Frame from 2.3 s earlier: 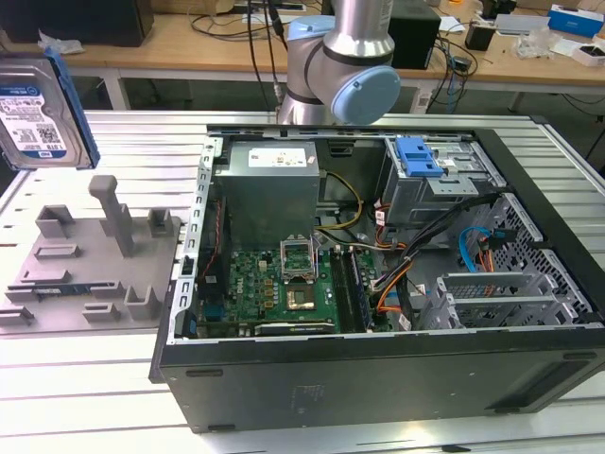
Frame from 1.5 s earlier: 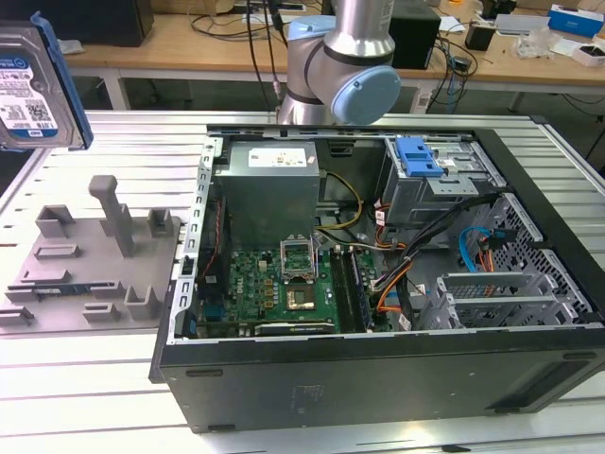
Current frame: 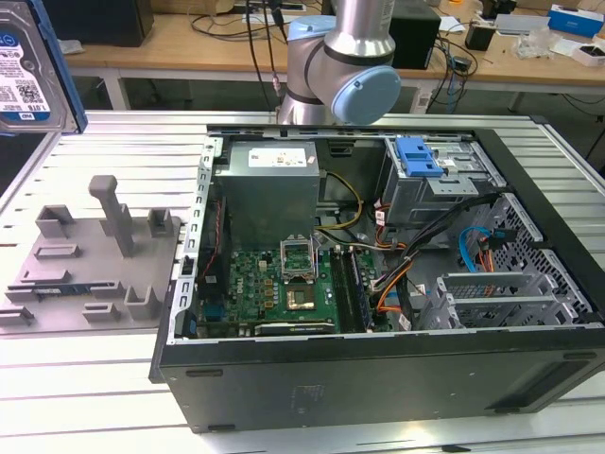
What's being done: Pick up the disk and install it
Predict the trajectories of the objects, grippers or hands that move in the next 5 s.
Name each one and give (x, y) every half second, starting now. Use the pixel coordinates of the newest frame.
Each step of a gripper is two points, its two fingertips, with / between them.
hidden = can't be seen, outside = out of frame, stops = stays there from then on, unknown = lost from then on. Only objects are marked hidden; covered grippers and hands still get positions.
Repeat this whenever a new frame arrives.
hard drive in blue caddy: (19, 64) (19, 64) (22, 66) (26, 69) (42, 74) (57, 79) (78, 86) (99, 92) (120, 98) (140, 104) (159, 112)
gripper: outside outside outside outside outside (11, 44)/outside (36, 49)/(25, 60) (64, 55)/(54, 67) (86, 59)/(77, 71) (106, 66)/(98, 78) (121, 73)/(114, 87)

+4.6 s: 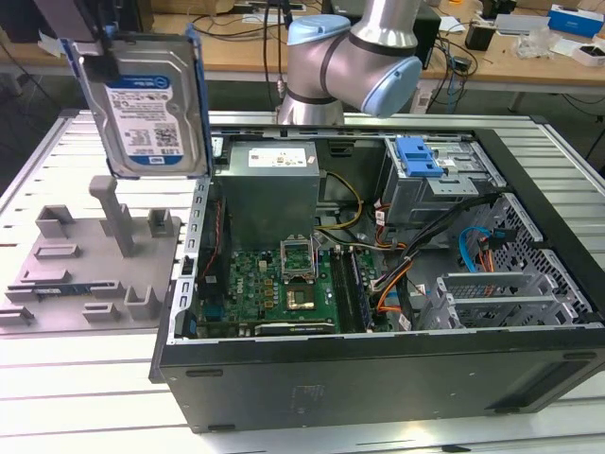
hard drive in blue caddy: (145, 105) (163, 114) (189, 124) (219, 134) (255, 144) (288, 151) (321, 158) (358, 165) (374, 167) stops
gripper: (109, 67)/(101, 80) (124, 75)/(117, 88) (152, 86)/(146, 101) (186, 95)/(182, 111) (214, 103)/(212, 119) (253, 112)/(253, 129) (286, 119)/(288, 137) (327, 126)/(332, 145) (339, 128)/(344, 148) stops

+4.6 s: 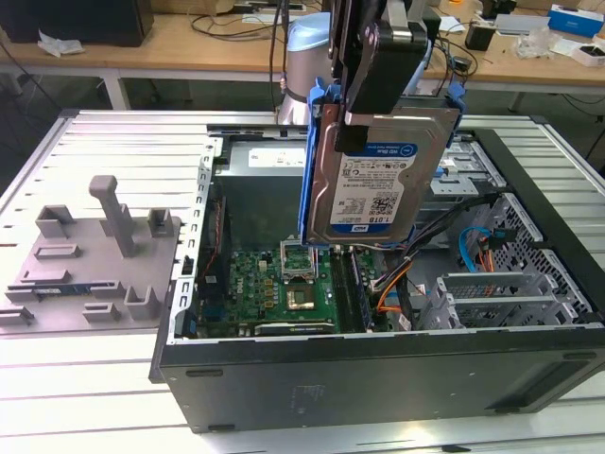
hard drive in blue caddy: (374, 167) (374, 167) (374, 167) (374, 167) (379, 169) (390, 173) (414, 179) (437, 183) (461, 185) (480, 187) (499, 188)
gripper: (339, 128)/(344, 148) (339, 128)/(345, 148) (339, 128)/(345, 148) (339, 128)/(345, 148) (340, 129)/(345, 148) (357, 134)/(364, 154) (377, 139)/(385, 159) (401, 144)/(411, 165) (426, 147)/(438, 168) (449, 150)/(462, 171) (472, 152)/(487, 173)

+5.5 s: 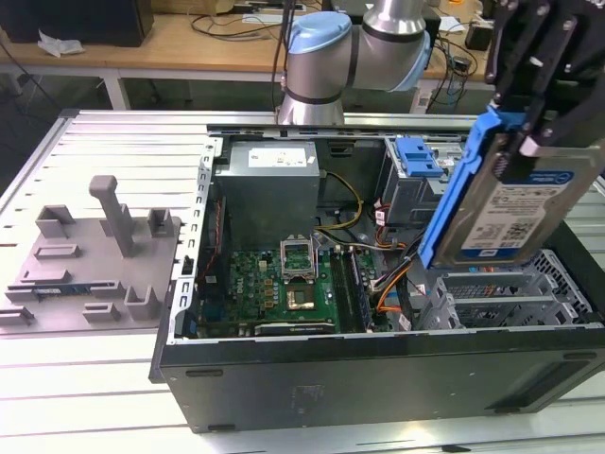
hard drive in blue caddy: (518, 190) (535, 191) (552, 193) (555, 193) (555, 194) (555, 194) (554, 195) (553, 197) (552, 198) (551, 200) (549, 203)
gripper: (493, 153)/(509, 175) (515, 155)/(533, 176) (531, 156)/(550, 177) (533, 156)/(552, 177) (533, 156)/(552, 177) (532, 157)/(551, 178) (531, 159)/(550, 180) (530, 160)/(549, 182) (529, 162)/(547, 183) stops

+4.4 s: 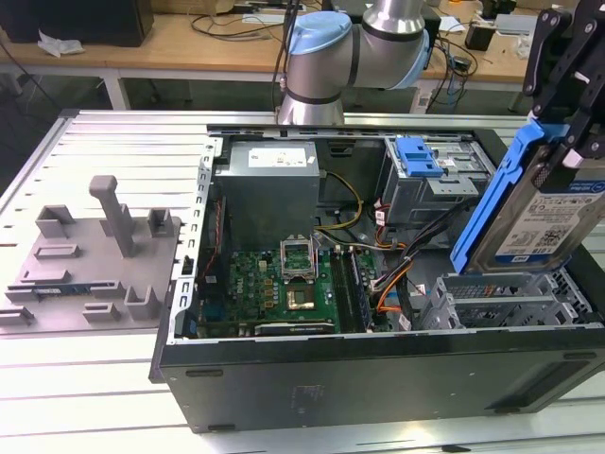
hard drive in blue caddy: (551, 200) (549, 202) (549, 205) (550, 207) (548, 208) (546, 211) (545, 213) (544, 216) (543, 218) (541, 220) (540, 223)
gripper: (528, 163)/(547, 184) (527, 165)/(545, 187) (526, 168)/(544, 189) (527, 169)/(545, 191) (526, 171)/(543, 193) (524, 174)/(541, 196) (523, 177)/(540, 198) (522, 179)/(538, 201) (521, 182)/(537, 204) (520, 184)/(536, 206) (519, 187)/(535, 209)

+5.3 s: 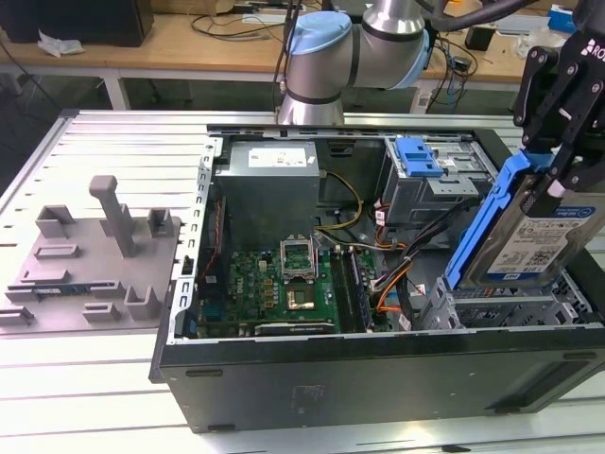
hard drive in blue caddy: (539, 225) (536, 229) (534, 234) (532, 236) (529, 242) (527, 246) (523, 252) (520, 257) (510, 271) (498, 288) (487, 304)
gripper: (518, 189)/(534, 211) (517, 192)/(533, 214) (515, 197)/(530, 219) (512, 202)/(527, 224) (510, 207)/(525, 229) (508, 211)/(522, 233) (504, 218)/(518, 240) (501, 223)/(515, 245) (497, 229)/(510, 251) (494, 235)/(506, 257) (489, 232)/(508, 266)

